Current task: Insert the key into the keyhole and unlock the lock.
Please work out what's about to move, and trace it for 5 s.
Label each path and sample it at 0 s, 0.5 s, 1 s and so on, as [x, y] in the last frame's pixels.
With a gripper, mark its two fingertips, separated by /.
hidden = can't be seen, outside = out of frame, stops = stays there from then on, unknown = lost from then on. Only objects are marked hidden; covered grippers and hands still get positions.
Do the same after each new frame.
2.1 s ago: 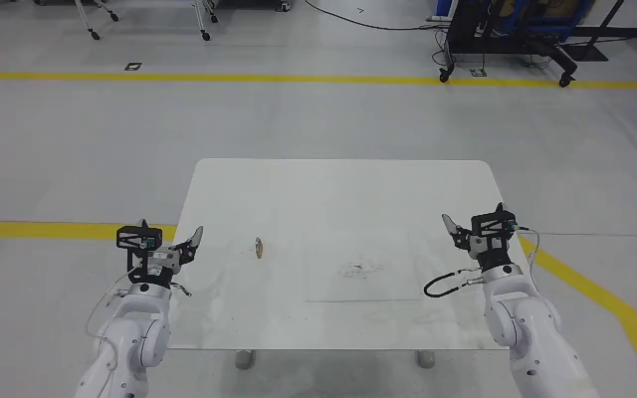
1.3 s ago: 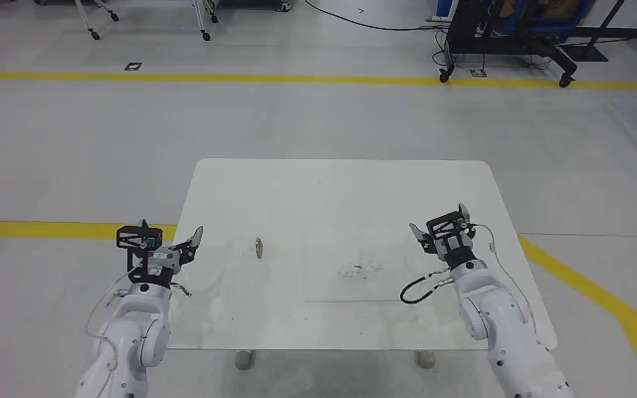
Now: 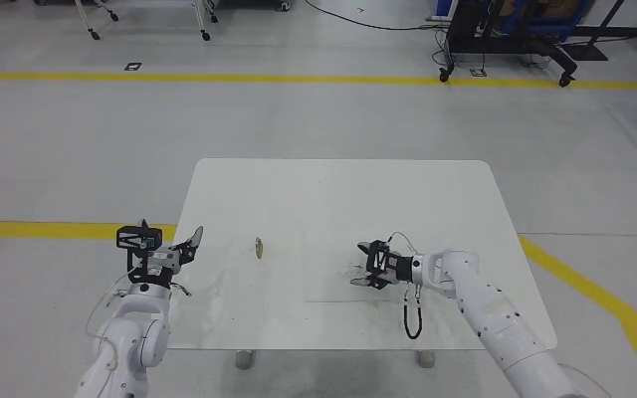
small silver key: [359, 267] [359, 264] [360, 260] [362, 250] [366, 240] [374, 228] [359, 227] [355, 225] stops
robot's left gripper: [146, 221]/[210, 229] [146, 221]/[210, 229] [146, 221]/[210, 229] [146, 221]/[210, 229] [149, 220]/[212, 228] [227, 213]/[267, 211] [308, 224]/[313, 227] [340, 214]/[334, 216] [349, 220]/[349, 225] [353, 222]/[354, 223] [354, 224]/[354, 224]
robot's right gripper: [352, 287]/[361, 245] [355, 263]/[356, 262] [355, 261]/[355, 261] [360, 237]/[360, 237] [360, 238]/[360, 237] [375, 220]/[375, 220] [361, 222]/[361, 222] [362, 213]/[362, 213] [358, 215]/[358, 215] stops

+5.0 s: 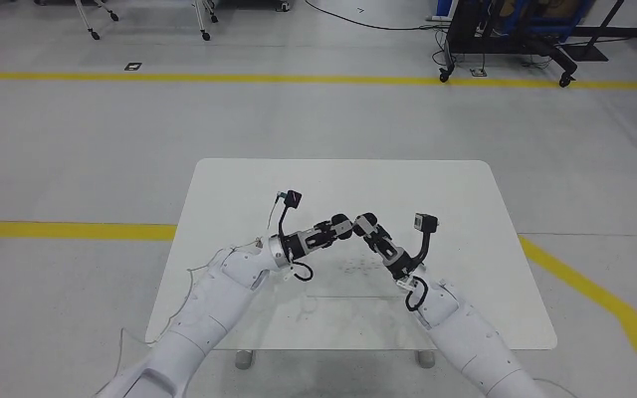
small silver key: [353, 222] [352, 218] [353, 223] [358, 241] [358, 248] [359, 255] [366, 247] stops
robot's left gripper: [354, 224]/[354, 224] [346, 215]/[346, 215] [354, 223]/[354, 223] [352, 246]/[353, 246] [357, 255]/[357, 255] [358, 253]/[359, 254] [339, 224]/[351, 247] [308, 205]/[333, 235] [236, 234]/[284, 264] [244, 244]/[272, 254] [251, 243]/[274, 252]
robot's right gripper: [357, 216]/[357, 216] [363, 223]/[359, 217] [364, 231]/[363, 217] [367, 262]/[373, 232] [360, 260]/[362, 246] [360, 255]/[360, 255] [367, 247]/[367, 247] [371, 243]/[371, 243] stops

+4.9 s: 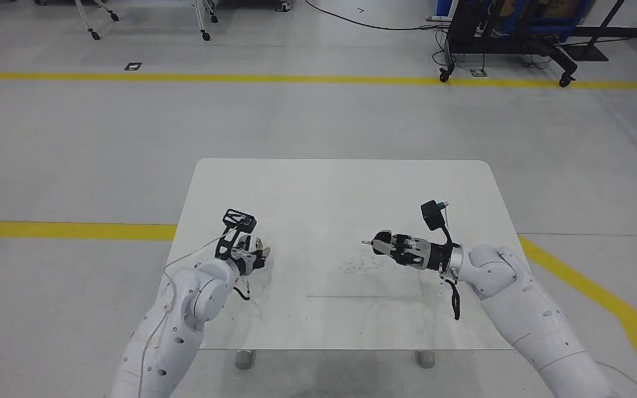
small silver key: [369, 243] [369, 243] [369, 243] [367, 235] [362, 219] [358, 209] [355, 201] [355, 203] [356, 205] [353, 209] [348, 215]
brass padlock: [259, 248] [262, 246] [271, 242] [285, 233] [302, 224] [319, 223] [333, 221] [334, 219] [336, 216] [335, 213] [334, 210]
robot's left gripper: [251, 242]/[274, 251] [264, 241]/[265, 241] [276, 235]/[277, 235] [289, 224]/[289, 224] [301, 221]/[302, 221] [324, 210]/[324, 209] [339, 214]/[339, 213] [342, 214]/[342, 214] [349, 212]/[349, 212] [335, 198]/[335, 197] [335, 199]/[335, 199]
robot's right gripper: [371, 243]/[371, 243] [371, 243]/[371, 243] [371, 243]/[371, 243] [366, 234]/[366, 234] [364, 224]/[364, 224] [348, 215]/[348, 215] [356, 202]/[356, 201] [354, 204]/[354, 204] [360, 206]/[361, 206] [352, 217]/[352, 217] [345, 220]/[345, 220]

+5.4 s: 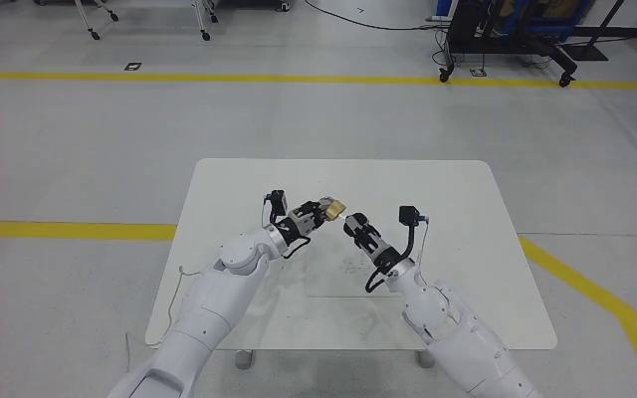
robot's right gripper: [347, 216]/[347, 216] [342, 218]/[342, 218] [337, 214]/[346, 220] [342, 213]/[349, 229] [344, 214]/[339, 227] [345, 213]/[340, 223] [345, 214]/[342, 219] [344, 217]/[341, 222] [341, 221]/[340, 222] [342, 220]/[342, 221] [347, 217]/[346, 218]

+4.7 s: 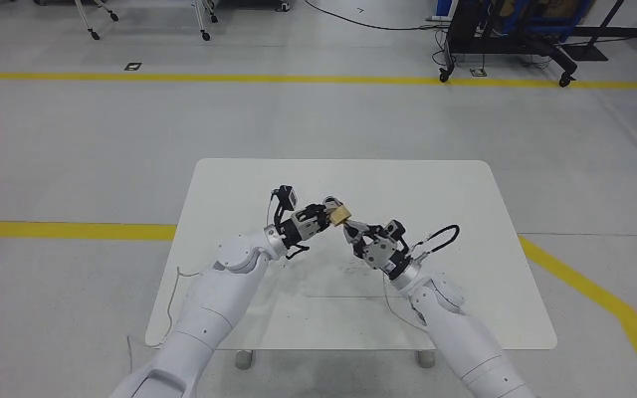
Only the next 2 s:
small silver key: [344, 221] [344, 222] [355, 264] [368, 271] [363, 266]
brass padlock: [337, 211] [338, 212] [354, 251] [361, 261] [356, 256]
robot's left gripper: [344, 203]/[344, 202] [344, 203]/[344, 202] [363, 240]/[363, 240] [355, 251]/[360, 249] [337, 234]/[366, 220]
robot's right gripper: [345, 219]/[345, 219] [363, 206]/[344, 226] [445, 190]/[417, 212] [445, 190]/[417, 212] [447, 189]/[421, 208]

